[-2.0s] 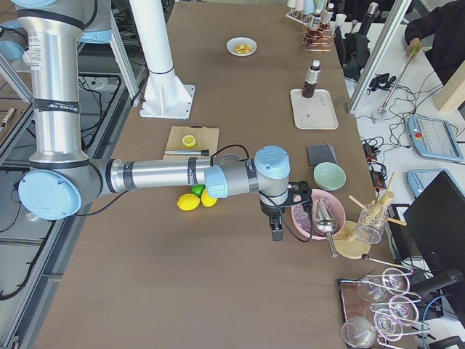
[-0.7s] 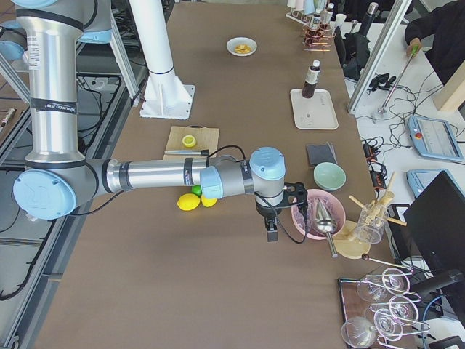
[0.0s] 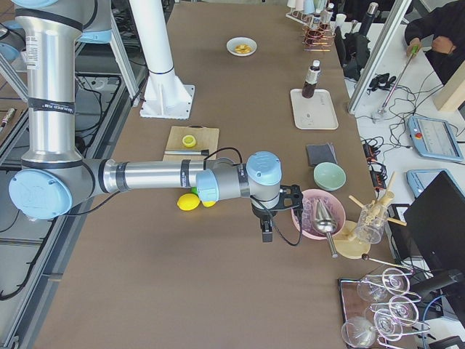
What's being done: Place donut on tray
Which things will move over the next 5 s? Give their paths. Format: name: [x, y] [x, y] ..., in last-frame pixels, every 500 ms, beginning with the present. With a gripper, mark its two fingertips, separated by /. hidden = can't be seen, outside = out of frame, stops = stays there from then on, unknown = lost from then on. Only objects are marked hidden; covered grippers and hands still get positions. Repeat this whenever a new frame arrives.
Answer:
robot's left gripper: outside/[264, 1] outside/[262, 2] outside/[263, 2] [264, 8]/[263, 13] [257, 25]/[256, 29] [250, 34]/[249, 38] [249, 37]/[247, 40] [247, 39]/[246, 41] stops

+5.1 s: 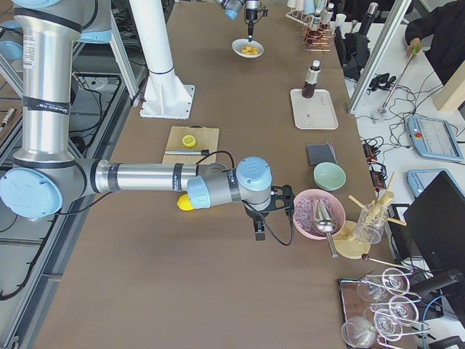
white plate: [248, 48] [260, 51] [268, 58] [269, 66] [265, 73] [262, 79] [262, 81] [262, 83] [262, 83] [264, 85] [269, 91]
golden twisted donut: [250, 50] [263, 53] [271, 61] [275, 66] hidden hidden hidden hidden [266, 86] [268, 88] [274, 94]
robot's left gripper: [251, 42]/[251, 42] [265, 47]/[265, 47] [273, 51]/[274, 51] [264, 61]/[264, 61] [258, 68]/[258, 69] [256, 72]/[256, 72] [255, 72]/[255, 72] [255, 72]/[255, 72] [255, 72]/[255, 72] [256, 71]/[256, 72] [255, 67]/[256, 71]
robot's right gripper: [260, 208]/[262, 233] [270, 183]/[272, 207] [277, 153]/[278, 174] [276, 135]/[277, 154] [272, 101]/[270, 118] [264, 87]/[262, 104] [260, 88]/[258, 99] [258, 90]/[256, 99] [257, 95]/[257, 95] stops

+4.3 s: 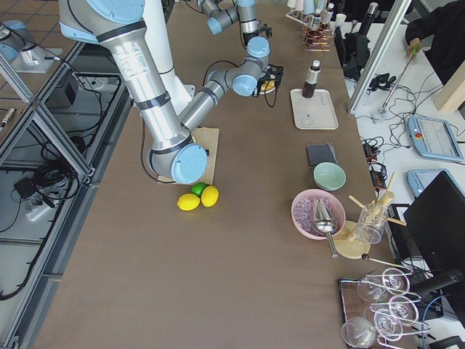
white plate: [262, 83] [268, 89] [273, 95] [280, 101] [302, 103] [318, 105] [317, 109] stops
golden twisted donut: [267, 86] [272, 92] [277, 98] [284, 104] [306, 106] [321, 108] [319, 112] [317, 115] stops
robot's left gripper: [255, 72]/[255, 72] [256, 69]/[256, 72] [255, 67]/[256, 71] [256, 67]/[256, 71] [257, 65]/[258, 69] [258, 65]/[260, 69] [260, 64]/[261, 68] [261, 63]/[262, 67] [264, 61]/[265, 64] [271, 47]/[272, 52] [275, 22]/[275, 31]
robot's right gripper: [258, 94]/[258, 95] [259, 94]/[259, 95] [262, 100]/[262, 101] [278, 117]/[277, 117] [303, 118]/[303, 118] [312, 117]/[312, 118] [313, 119]/[313, 119] [315, 116]/[314, 121] [318, 101]/[315, 116] [311, 116]/[308, 130] [300, 171]/[302, 187]

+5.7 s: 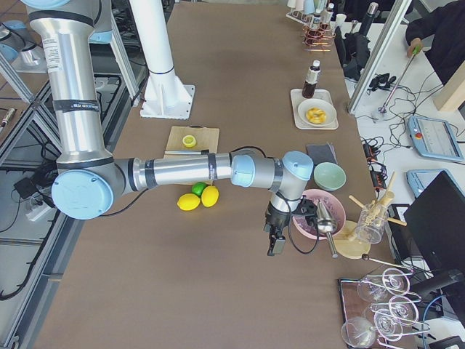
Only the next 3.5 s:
robot's left gripper: outside outside outside/[268, 4] outside stops
robot's right gripper: [268, 230]/[273, 251] [252, 245]/[254, 270] [244, 252]/[245, 277] [238, 252]/[238, 277] [237, 242]/[236, 268] [260, 223]/[259, 249] [264, 218]/[263, 243] [264, 217]/[263, 241]

